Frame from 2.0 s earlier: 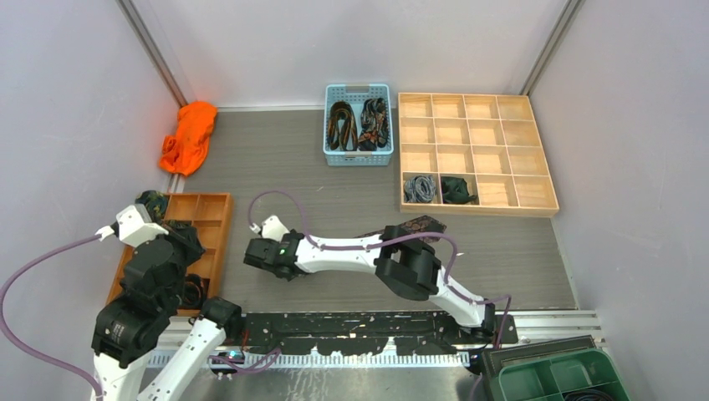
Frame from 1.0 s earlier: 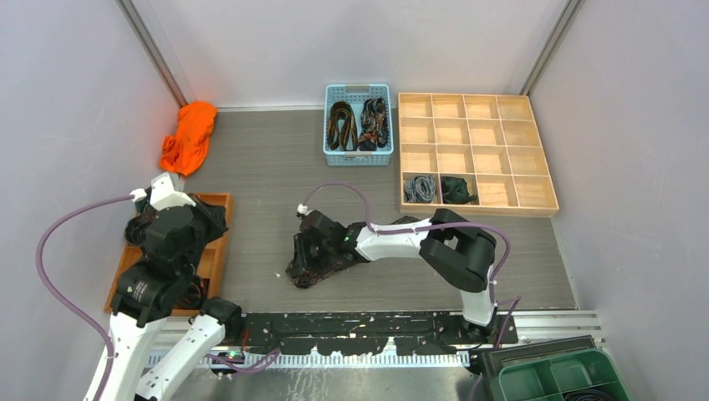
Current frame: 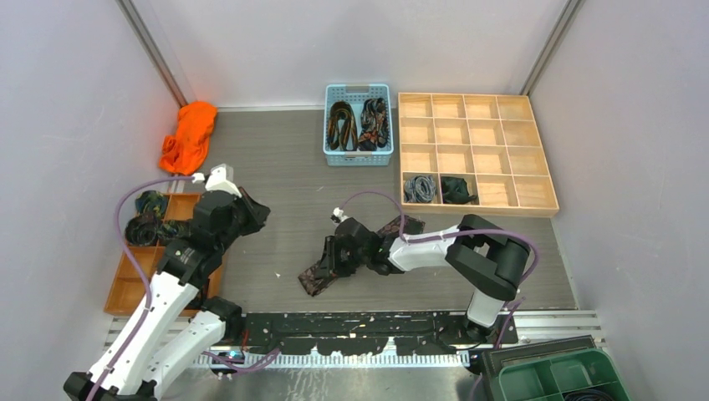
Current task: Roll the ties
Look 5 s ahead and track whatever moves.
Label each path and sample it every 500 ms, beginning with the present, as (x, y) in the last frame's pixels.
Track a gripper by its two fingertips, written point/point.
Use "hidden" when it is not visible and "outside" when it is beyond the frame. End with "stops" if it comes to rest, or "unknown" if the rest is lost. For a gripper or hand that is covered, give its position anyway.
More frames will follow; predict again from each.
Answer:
robot's left gripper: (267, 209)/(267, 209) (287, 225)/(287, 225) (292, 248)/(292, 248) (301, 262)/(301, 262) (308, 268)/(308, 268) (293, 268)/(293, 268) (238, 226)/(238, 226) (180, 217)/(180, 217) (172, 221)/(172, 221) (178, 219)/(178, 219) (194, 210)/(194, 210)
robot's right gripper: (316, 275)/(322, 275) (319, 273)/(334, 272) (336, 274)/(336, 274) (327, 299)/(327, 299) (317, 296)/(317, 296) (317, 295)/(317, 295) (320, 272)/(324, 270) (303, 286)/(317, 268) (297, 293)/(312, 271) (310, 282)/(325, 265) (316, 272)/(325, 265)

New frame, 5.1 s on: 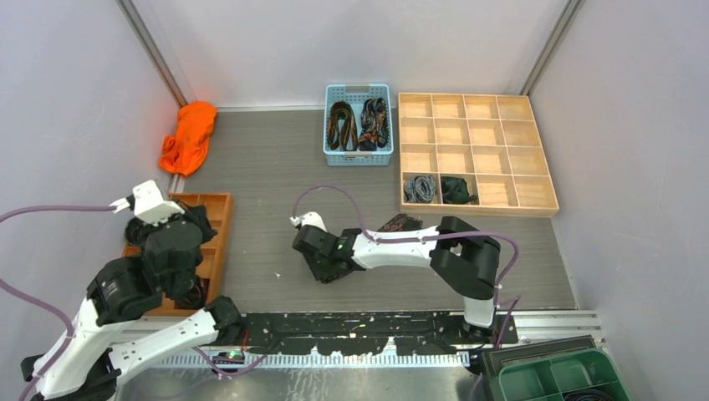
robot's left gripper: (203, 205)/(203, 205) (237, 188)/(237, 188) (275, 186)/(275, 186) (290, 189)/(290, 189) (296, 198)/(296, 198) (300, 218)/(300, 218) (321, 242)/(321, 242) (336, 253)/(336, 253) (344, 269)/(344, 269) (324, 253)/(324, 253) (257, 225)/(257, 225)
robot's right gripper: (316, 271)/(324, 266) (307, 272)/(314, 271) (321, 272)/(328, 273) (329, 267)/(343, 267) (343, 265)/(361, 262) (358, 256)/(375, 253) (373, 261)/(373, 261) (366, 292)/(366, 292) (351, 291)/(351, 291) (370, 283)/(371, 283) (343, 271)/(355, 263)

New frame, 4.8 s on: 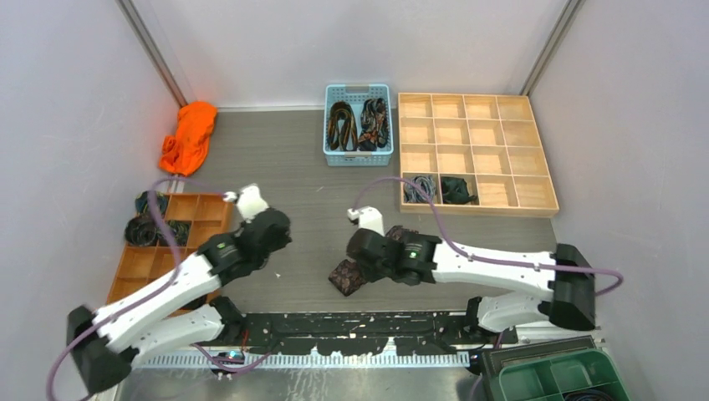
dark patterned tie: (373, 260) (373, 260) (369, 260) (380, 261) (379, 267) (369, 277) (362, 283) (362, 283) (361, 281) (361, 281) (346, 278)
robot's left gripper: (283, 229)/(283, 229) (231, 237)/(231, 237) (224, 243)/(224, 243) (225, 239)/(225, 239) (235, 220)/(235, 220) (263, 209)/(263, 209) (290, 215)/(290, 215) (297, 229)/(297, 229) (307, 244)/(307, 244) (314, 253)/(314, 253) (325, 254)/(325, 254)
robot's right gripper: (360, 270)/(366, 267) (330, 286)/(346, 266) (338, 291)/(351, 270) (349, 278)/(361, 266) (332, 283)/(343, 278) (322, 295)/(331, 294) (332, 293)/(346, 291) (344, 287)/(360, 282) (353, 277)/(370, 272) (377, 300)/(382, 299) (349, 294)/(353, 294)

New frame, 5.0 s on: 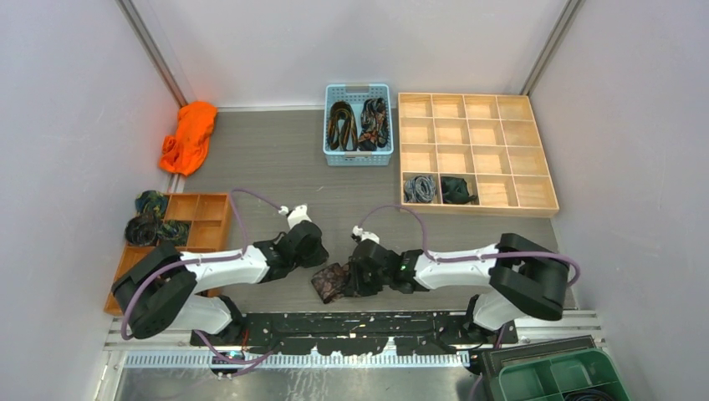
dark patterned tie: (345, 278) (330, 267) (326, 264) (330, 269) (328, 270) (329, 266) (329, 266) (329, 266) (329, 264) (329, 258) (329, 258)
robot's left gripper: (326, 253)/(326, 253) (318, 237)/(318, 237) (292, 244)/(292, 244) (308, 269)/(308, 269) (308, 267)/(308, 267) (266, 234)/(266, 234) (197, 232)/(197, 232) (194, 238)/(194, 238) (196, 241)/(196, 241) (197, 242)/(197, 242) (254, 240)/(254, 240)
robot's right gripper: (346, 293)/(350, 292) (337, 266)/(341, 265) (353, 275)/(357, 274) (335, 294)/(339, 293) (325, 294)/(329, 293) (361, 281)/(369, 278) (327, 292)/(341, 270) (314, 299)/(325, 272) (314, 298)/(324, 271) (320, 285)/(329, 261) (309, 274)/(323, 249)

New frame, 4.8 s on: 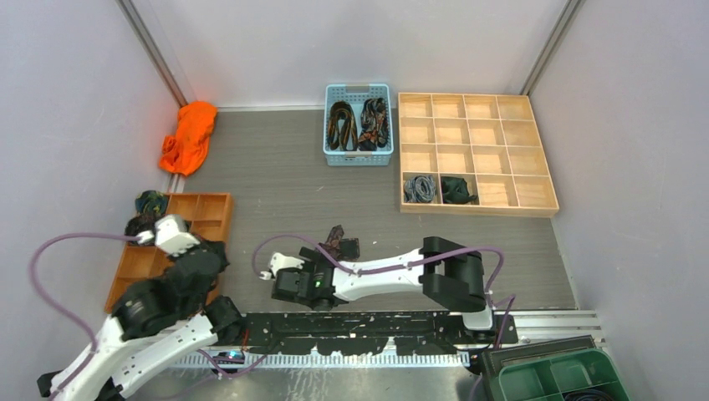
dark patterned tie: (329, 258) (330, 257) (330, 258) (330, 260) (342, 267) (339, 265) (339, 265) (333, 262) (328, 258) stops
robot's left gripper: (223, 242)/(223, 242) (286, 223)/(286, 223) (315, 232)/(315, 232) (335, 240)/(335, 240) (340, 250)/(340, 250) (328, 250)/(328, 250) (313, 252)/(313, 252) (323, 271)/(323, 271) (294, 254)/(294, 254) (270, 249)/(270, 249) (285, 284)/(285, 284)
robot's right gripper: (319, 284)/(329, 259) (352, 240)/(359, 235) (354, 265)/(356, 264) (353, 256)/(353, 255) (355, 248)/(356, 248) (362, 249)/(362, 249) (363, 291)/(363, 291) (345, 291)/(345, 291) (320, 280)/(321, 280) (342, 259)/(342, 259) (344, 238)/(344, 238)

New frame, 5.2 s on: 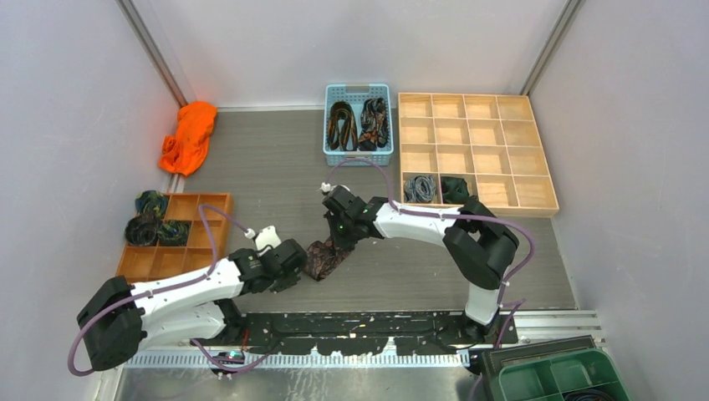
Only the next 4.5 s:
robot's left gripper: (292, 280)/(292, 280) (289, 276)/(289, 276) (276, 264)/(276, 264) (286, 259)/(286, 259) (288, 263)/(288, 263) (295, 257)/(295, 257) (286, 259)/(286, 259) (304, 264)/(304, 264) (284, 272)/(284, 272) (249, 246)/(249, 246)
robot's right gripper: (334, 247)/(334, 247) (322, 258)/(322, 258) (338, 256)/(338, 256) (328, 294)/(328, 294) (313, 296)/(314, 296) (311, 291)/(311, 291) (311, 291)/(311, 290) (311, 290)/(311, 290) (314, 290)/(314, 290) (338, 274)/(341, 272)

